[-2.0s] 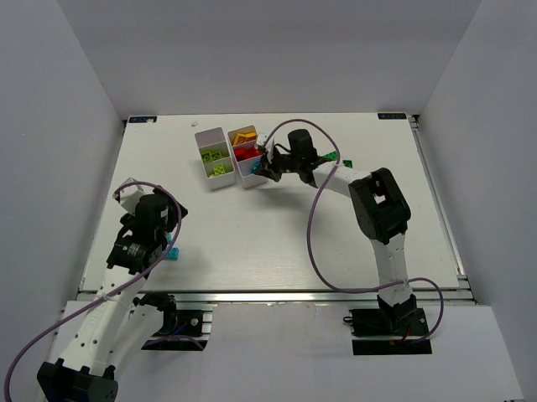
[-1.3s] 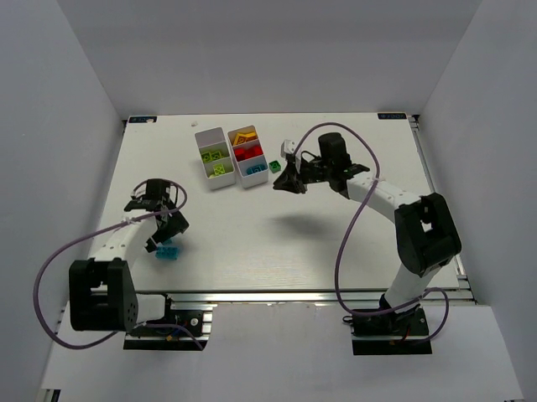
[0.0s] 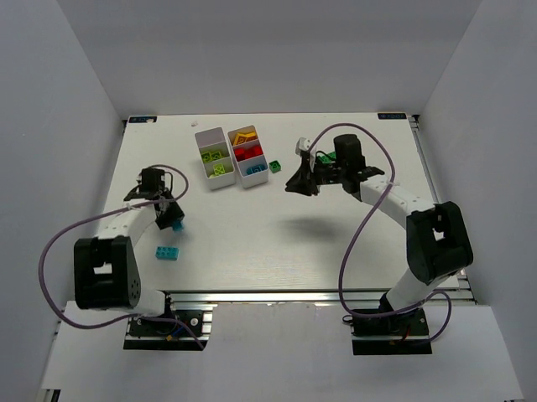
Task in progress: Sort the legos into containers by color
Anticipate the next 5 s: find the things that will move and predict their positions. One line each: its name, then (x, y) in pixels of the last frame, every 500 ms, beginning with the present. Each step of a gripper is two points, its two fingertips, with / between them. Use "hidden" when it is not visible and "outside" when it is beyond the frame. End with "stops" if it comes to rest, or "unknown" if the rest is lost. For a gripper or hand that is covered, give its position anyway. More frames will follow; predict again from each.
small blue brick: (177, 225) (232, 178) (252, 163) (253, 167) stops
robot's left gripper: (173, 223)/(182, 218) (241, 155)/(249, 153) (251, 155)/(260, 154) (248, 156)/(257, 155) (246, 156)/(258, 153) (205, 167)/(220, 159) (175, 216)/(189, 198) (166, 237)/(175, 217) (164, 253)/(171, 232) (163, 259)/(169, 239) (157, 258)/(160, 245)
robot's right gripper: (285, 188)/(286, 184) (298, 182)/(307, 163) (303, 181)/(312, 162) (304, 182)/(313, 163) (305, 183)/(314, 163) (309, 176)/(319, 155) (327, 179)/(337, 159) (317, 178)/(325, 159) (315, 173)/(322, 154) (320, 170)/(328, 151) (321, 172)/(329, 153)

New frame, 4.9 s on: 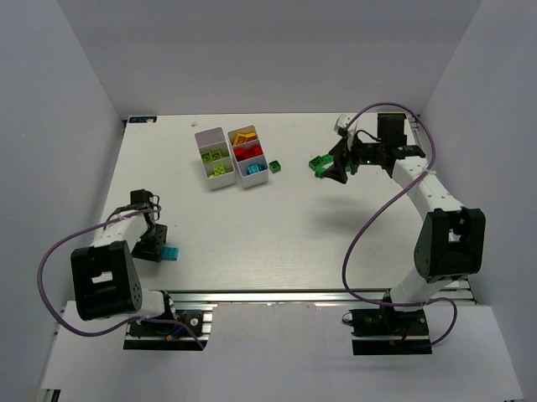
long blue brick: (167, 253) (173, 248) (222, 175) (243, 154) hidden hidden hidden hidden (250, 167) stops
robot's left gripper: (157, 260)/(162, 243) (163, 249)/(166, 240) (216, 164)/(223, 158) (251, 140)/(260, 143) (265, 148)/(270, 156) (262, 155)/(265, 164) (259, 152)/(263, 160) (256, 157)/(261, 168) (255, 149)/(264, 164) (227, 129)/(251, 134) (197, 174)/(223, 168)

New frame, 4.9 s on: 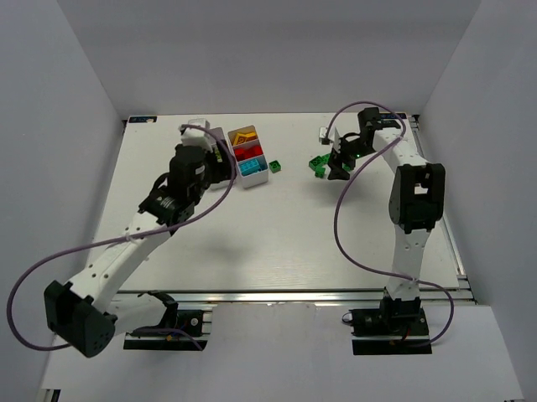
small green brick: (320, 173) (320, 173) (319, 173) (312, 170) (227, 135) (215, 133) (208, 134) (210, 137) hidden hidden hidden
robot's left gripper: (208, 159)/(234, 157) (187, 180)/(212, 170) (184, 184)/(209, 174) (183, 169)/(207, 158) (167, 157)/(185, 141) (163, 168)/(181, 152) (163, 173)/(181, 158) (163, 174)/(180, 158) (173, 171)/(182, 162) (239, 165)/(259, 158) (283, 162)/(303, 159)
robot's right gripper: (328, 178)/(330, 160) (320, 176)/(322, 160) (320, 175)/(321, 167) (313, 172)/(314, 167) (221, 138)/(222, 131) (207, 143)/(210, 137) (208, 136)/(212, 130) (208, 139)/(213, 131) (207, 147)/(220, 126) (304, 98)/(307, 95) (352, 147)/(360, 142)

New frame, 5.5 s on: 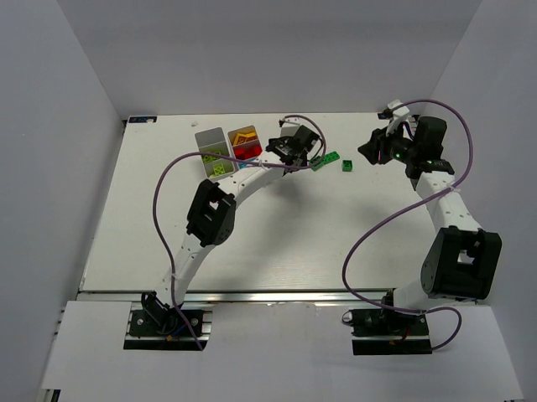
small green brick: hidden hidden hidden hidden hidden hidden (287, 173) (283, 178) (274, 186) (257, 189) (222, 160)
robot's left gripper: (276, 164)/(295, 162) (275, 168)/(291, 169) (275, 173)/(286, 174) (206, 173)/(227, 163) (191, 187)/(212, 175) (195, 192)/(214, 179) (228, 187)/(244, 175) (265, 186)/(275, 176) (267, 188)/(275, 180) (264, 188)/(268, 184) (199, 148)/(204, 143)
robot's right gripper: (359, 148)/(368, 143) (357, 149)/(363, 146) (332, 148)/(340, 143) (273, 175)/(282, 161) (272, 171)/(284, 161) (275, 166)/(279, 163) (297, 170)/(300, 163) (279, 188)/(279, 179) (272, 192)/(271, 181) (269, 197)/(271, 171) (288, 170)/(288, 170)

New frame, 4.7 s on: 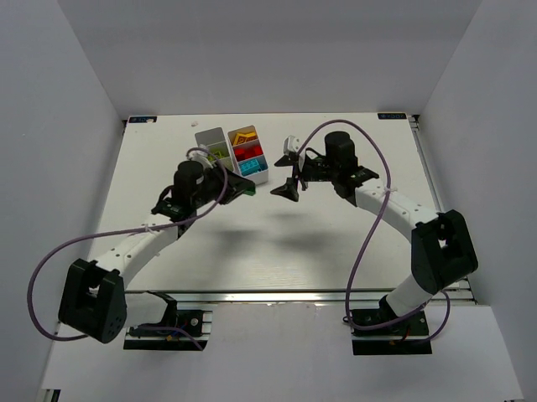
small green brick: (249, 189) (206, 143) (207, 140) hidden hidden hidden hidden hidden hidden hidden hidden
small green brick: hidden hidden hidden hidden hidden hidden (339, 167) (308, 176) (291, 198) hidden (284, 193)
robot's left gripper: (248, 186)/(252, 182) (200, 139)/(205, 134) (201, 135)/(207, 132) (202, 135)/(211, 129) (188, 144)/(201, 135) (183, 181)/(197, 171) (201, 187)/(211, 177) (248, 196)/(257, 188) (268, 193)/(275, 187) (278, 196)/(286, 191) (282, 193)/(286, 191)
robot's right gripper: (270, 190)/(275, 165) (292, 169)/(292, 169) (306, 166)/(306, 166) (311, 169)/(315, 162) (341, 171)/(355, 167) (342, 163)/(352, 161) (337, 168)/(345, 166) (297, 187)/(296, 177) (285, 205)/(282, 194) (278, 199)/(276, 188) (277, 200)/(275, 187)

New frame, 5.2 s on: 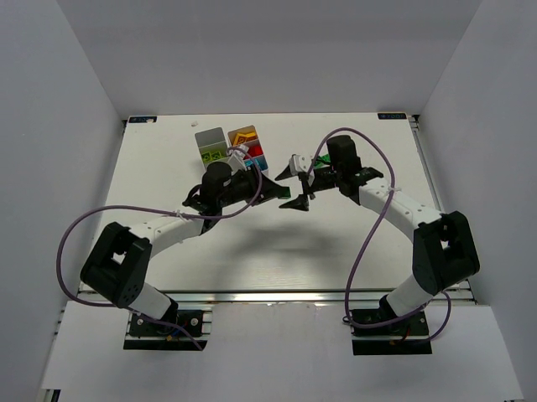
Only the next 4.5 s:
small green brick: (284, 193) (228, 168) hidden hidden hidden hidden hidden hidden hidden hidden
small green brick: (316, 163) hidden hidden (316, 163) (316, 163) (316, 163) (316, 163) (316, 166) (311, 183) (294, 194)
robot's left gripper: (282, 192)/(286, 190) (229, 164)/(235, 161) (208, 128)/(215, 126) (208, 133)/(215, 131) (205, 135)/(218, 131) (189, 158)/(207, 151) (184, 186)/(201, 176) (183, 189)/(200, 179) (230, 196)/(243, 188) (268, 197)/(281, 189)
robot's right gripper: (277, 205)/(274, 181) (291, 185)/(293, 164) (300, 174)/(300, 174) (304, 175)/(305, 170) (307, 168)/(312, 152) (327, 173)/(322, 155) (319, 169)/(314, 152) (319, 169)/(316, 161) (318, 197)/(314, 189) (291, 201)/(289, 192)

